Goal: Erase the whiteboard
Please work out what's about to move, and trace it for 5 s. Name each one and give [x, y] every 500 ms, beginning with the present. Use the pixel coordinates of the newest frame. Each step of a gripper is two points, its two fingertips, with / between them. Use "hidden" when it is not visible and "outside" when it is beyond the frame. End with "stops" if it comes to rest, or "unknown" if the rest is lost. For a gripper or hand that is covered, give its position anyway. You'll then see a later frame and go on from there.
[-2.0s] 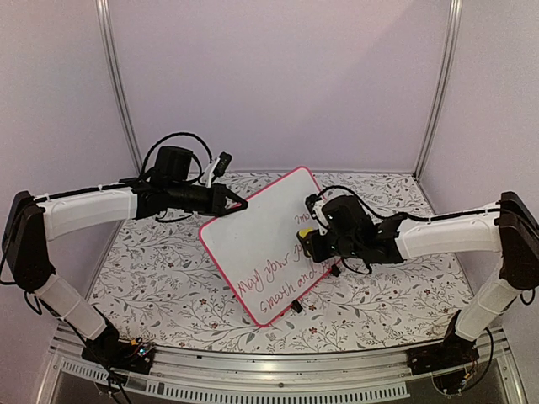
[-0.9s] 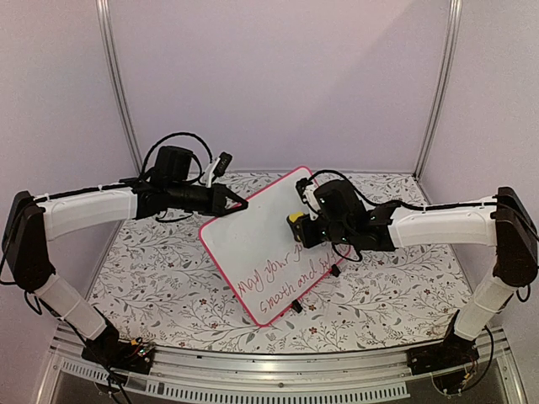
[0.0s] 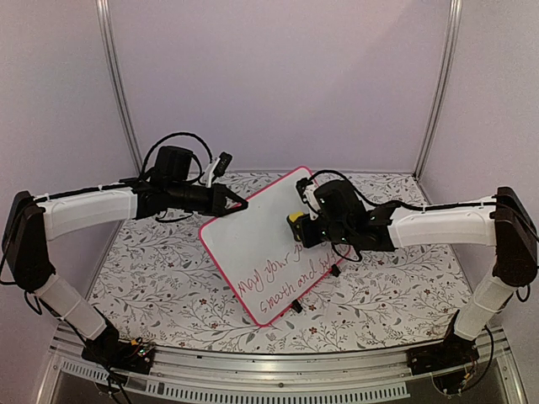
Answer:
yellow and black eraser: [296, 226] [299, 231] [302, 235] [303, 235] [304, 234] [304, 232] [304, 230] [306, 232] [307, 232] [308, 218] [313, 226]
robot's right gripper: [294, 226]/[303, 222] [294, 227]/[303, 224] [300, 234]/[309, 232] [301, 236]/[310, 233] [300, 234]/[310, 231] [296, 217]/[305, 214] [296, 219]/[305, 217] [304, 234]/[313, 231] [306, 235]/[315, 233] [304, 212]/[314, 210] [309, 224]/[318, 222]

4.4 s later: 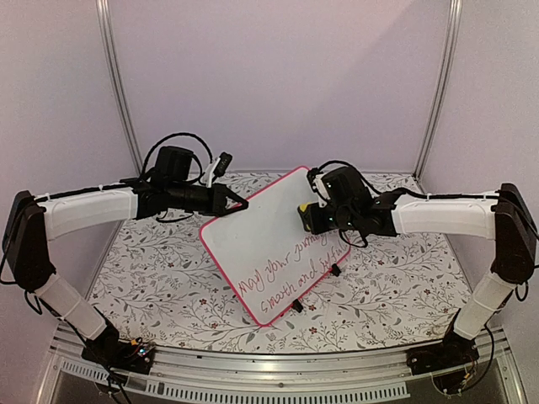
yellow and black eraser: [307, 216] [311, 224] [316, 231] [317, 230] [313, 216] [318, 221] [320, 221] [318, 211] [318, 209] [320, 213] [323, 219]
robot's right gripper: [304, 216]/[314, 214] [305, 219]/[315, 216] [315, 236]/[325, 233] [315, 234]/[324, 231] [310, 209]/[320, 207] [315, 222]/[325, 220] [320, 231]/[330, 229] [315, 212]/[325, 209] [314, 209]/[324, 207] [316, 214]/[326, 211] [319, 219]/[329, 217]

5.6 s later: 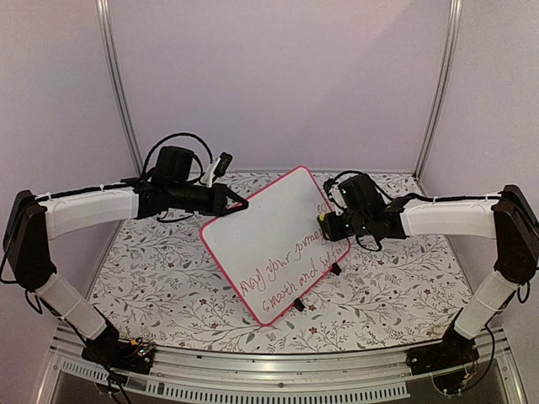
yellow and black eraser: [326, 225] [320, 204] [329, 226] [330, 224] [325, 202] [330, 217] [330, 209] [334, 214] [338, 214] [337, 203] [338, 204]
robot's right gripper: [322, 226]/[332, 223] [316, 199]/[326, 197] [324, 227]/[333, 224] [324, 220]/[334, 218] [321, 205]/[331, 203] [330, 230]/[339, 228] [322, 197]/[332, 195] [328, 216]/[338, 215] [335, 227]/[345, 225] [331, 185]/[341, 184] [330, 185]/[339, 184]

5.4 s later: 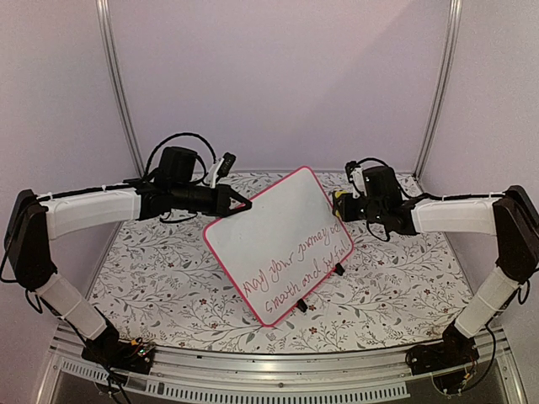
yellow and black eraser: [339, 205] [336, 196] [332, 195] [336, 201] [337, 203] [337, 201] [338, 202] [335, 194] [319, 187] [281, 209] [243, 239]
robot's right gripper: [335, 203]/[344, 201] [331, 190]/[341, 189] [327, 194]/[337, 193] [330, 200]/[340, 199] [331, 202]/[341, 201] [328, 191]/[338, 190] [333, 203]/[343, 202] [333, 201]/[343, 200] [318, 182]/[329, 181] [278, 205]/[288, 200] [239, 245]/[249, 235]

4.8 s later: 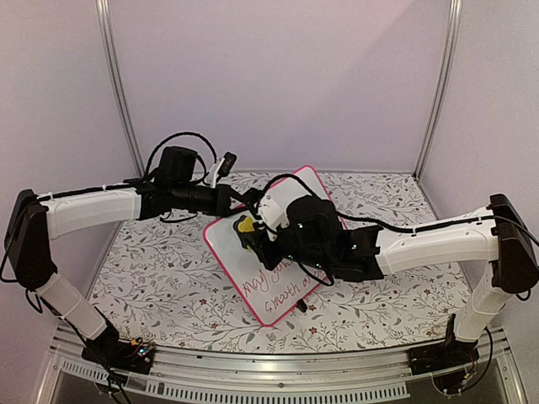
yellow and black eraser: [245, 231] [238, 253] [241, 269] [244, 275] [242, 275] [243, 282] [248, 290] [253, 299] [254, 301] [244, 283] [255, 294]
robot's right gripper: [242, 235]/[251, 226] [234, 259]/[243, 249] [238, 277]/[247, 268] [242, 282]/[251, 273] [238, 277]/[248, 270] [239, 289]/[250, 282] [245, 295]/[256, 288] [257, 308]/[267, 299] [257, 307]/[267, 298] [246, 284]/[256, 275] [258, 298]/[269, 289]

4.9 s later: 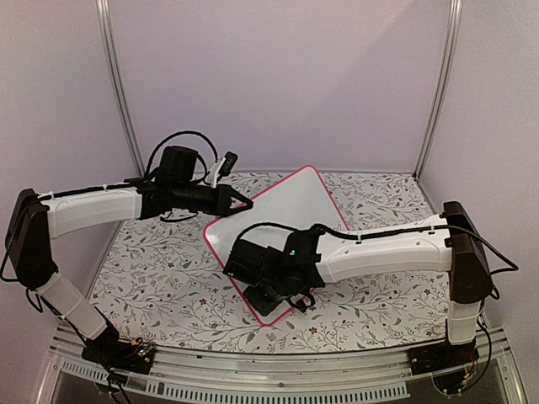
yellow and black eraser: [255, 295] [256, 293] [239, 270] [242, 274] [247, 278] [249, 271] [250, 265] [251, 259] [253, 259] [266, 277] [258, 273]
robot's right gripper: [258, 297]/[268, 289] [260, 300]/[271, 292] [239, 273]/[251, 265] [258, 293]/[268, 285] [264, 298]/[275, 290] [250, 274]/[260, 266] [276, 299]/[286, 291] [251, 263]/[261, 255] [246, 256]/[256, 248] [265, 282]/[274, 276] [246, 267]/[256, 260]

